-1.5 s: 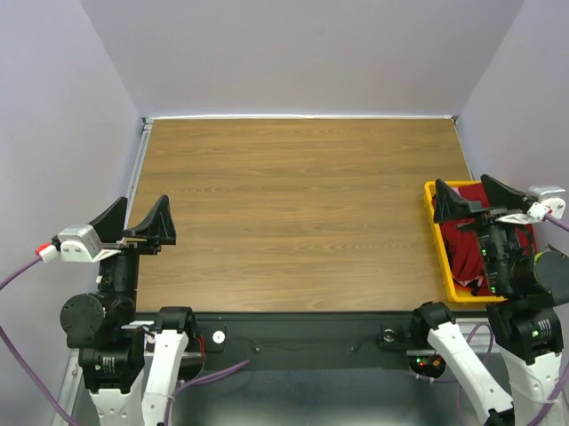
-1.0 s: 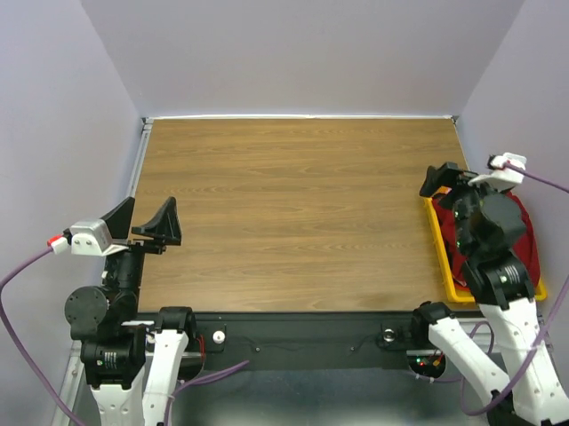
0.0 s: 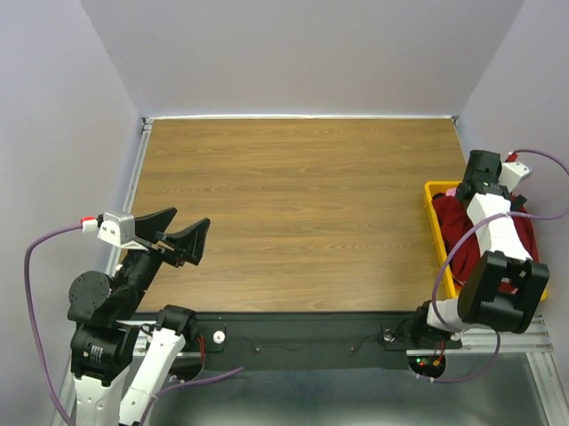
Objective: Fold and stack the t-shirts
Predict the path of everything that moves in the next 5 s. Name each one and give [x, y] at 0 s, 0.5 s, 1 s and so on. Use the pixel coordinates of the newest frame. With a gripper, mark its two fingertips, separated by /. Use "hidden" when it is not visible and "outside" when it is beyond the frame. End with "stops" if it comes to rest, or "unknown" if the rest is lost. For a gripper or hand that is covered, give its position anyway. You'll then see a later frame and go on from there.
dark red t-shirt: [487, 238] [483, 235] [478, 232] [474, 231] [469, 231] [469, 231] [467, 229] [448, 196] [341, 188] [318, 186] [318, 186]
robot's left gripper: [178, 205]/[209, 215] [182, 207]/[212, 216] [184, 206]/[214, 214] [185, 205]/[214, 213] [189, 203]/[218, 210] [197, 203]/[225, 211] [197, 204]/[225, 212] [192, 203]/[220, 207] [190, 205]/[218, 205] [208, 205]/[234, 200] [264, 206]/[288, 202]
robot's right gripper: [477, 204]/[502, 222] [492, 218]/[493, 218] [480, 205]/[480, 205] [436, 181]/[450, 189] [473, 205]/[490, 215] [479, 221]/[490, 228] [479, 208]/[479, 208] [398, 134]/[398, 134] [228, 195]/[239, 194] [321, 177]/[336, 175] [376, 216]/[390, 217]

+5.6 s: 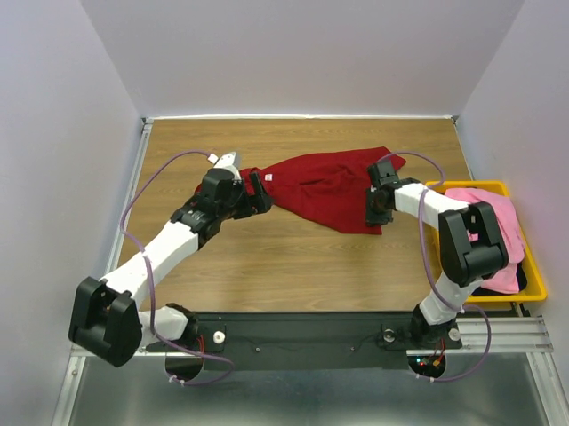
dark red t-shirt: [318, 186] [304, 193] [299, 199] [299, 199] [299, 199] [299, 199] [299, 199] [298, 199] [292, 198] [281, 200] [274, 203]
robot's left gripper: [246, 206]/[271, 201] [214, 215]/[240, 208] [216, 235]/[240, 225] [240, 267]/[264, 260] [247, 261]/[263, 257] [241, 263]/[258, 258] [242, 263]/[255, 259] [251, 258]/[251, 258] [225, 227]/[225, 227] [191, 215]/[191, 215] [193, 215]/[193, 215]
robot's right gripper: [368, 224]/[371, 224] [259, 256]/[262, 255] [286, 215]/[300, 215] [342, 217]/[359, 220] [347, 219]/[363, 221] [349, 224]/[366, 226] [349, 223]/[365, 225] [352, 224]/[368, 226] [373, 191]/[385, 194] [376, 197]/[385, 200] [378, 218]/[390, 224]

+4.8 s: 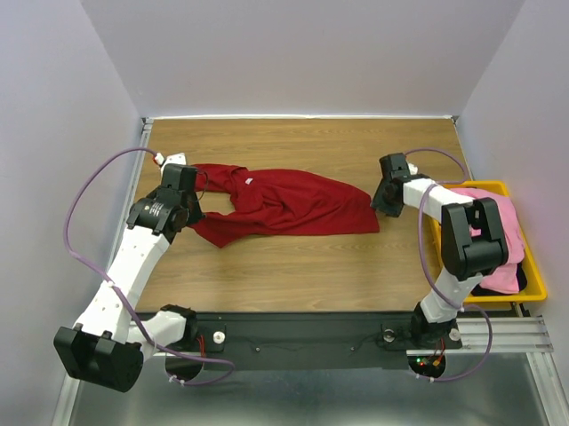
dark red t-shirt: [274, 203] [274, 203] [274, 203] [275, 195] [282, 166] [277, 133] [273, 147] [280, 187] [291, 216] [299, 195] [304, 194]
robot's left gripper: [191, 214]/[191, 214] [194, 213]/[194, 213] [194, 212]/[194, 212] [191, 206]/[191, 206] [161, 108]/[161, 108] [125, 46]/[125, 46] [62, 47]/[62, 47] [117, 38]/[117, 38] [207, 125]/[207, 125] [211, 130]/[211, 130] [219, 147]/[219, 147]
robot's right gripper: [379, 209]/[389, 213] [374, 222]/[386, 229] [370, 221]/[379, 227] [381, 205]/[381, 205] [409, 104]/[409, 104] [464, 45]/[464, 45] [524, 53]/[524, 53] [467, 70]/[467, 70] [394, 134]/[394, 134] [385, 144]/[385, 144] [399, 118]/[399, 118]

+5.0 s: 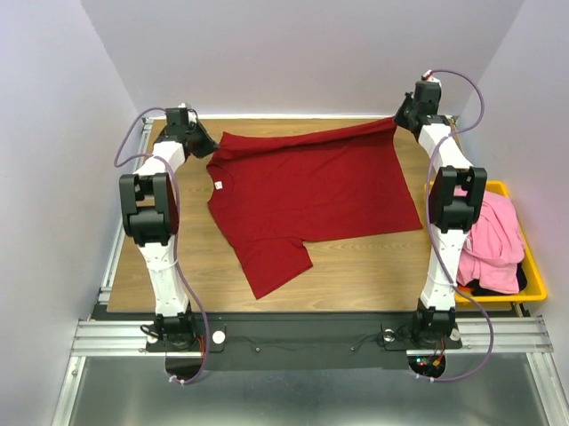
dark red t-shirt: [304, 194] [304, 194] [306, 198] [306, 198] [306, 199] [306, 199] [306, 199] [301, 221] stops
robot's left gripper: [219, 147]/[219, 147] [218, 132]/[218, 132] [226, 166]/[226, 166] [228, 172]/[228, 172] [234, 192]/[235, 190] [234, 192]/[252, 182] [241, 225]/[261, 220] [230, 243]/[250, 238] [224, 187]/[247, 184] [257, 194]/[274, 202] [258, 196]/[264, 200]
robot's right gripper: [399, 118]/[399, 118] [401, 115]/[401, 115] [399, 133]/[399, 133] [402, 136]/[402, 136] [399, 141]/[408, 145] [392, 160]/[404, 166] [378, 212]/[390, 217] [375, 239]/[386, 245] [367, 192]/[379, 199] [359, 197]/[377, 207] [360, 199]/[379, 208]

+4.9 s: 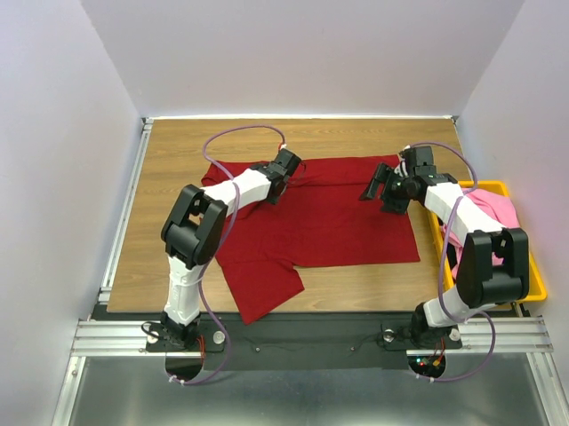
robot's left gripper: [258, 195]/[265, 198] [259, 195]/[259, 195] [254, 181]/[255, 181] [253, 170]/[258, 174] [250, 167]/[263, 176] [261, 185]/[267, 189] [264, 182]/[270, 186] [256, 179]/[262, 183] [258, 181]/[259, 181] [260, 185]/[260, 185] [256, 180]/[263, 184]

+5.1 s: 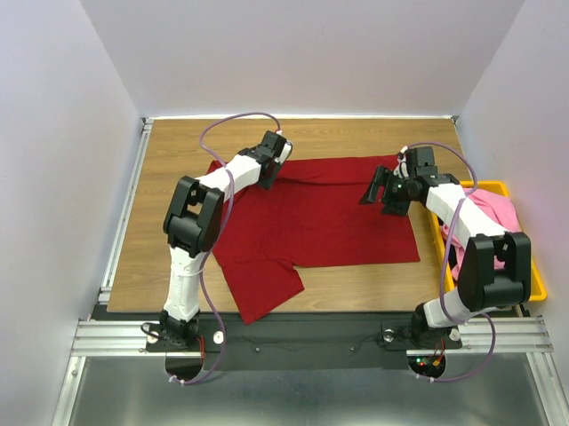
robot's left gripper: [256, 181]/[263, 185] [256, 182]/[260, 184] [258, 181]/[259, 182] [260, 184]/[260, 184] [262, 186]/[262, 186] [258, 176]/[264, 179] [255, 181]/[261, 184] [257, 182]/[257, 182] [258, 185]/[258, 185] [262, 187]/[262, 187] [276, 204]/[276, 204]

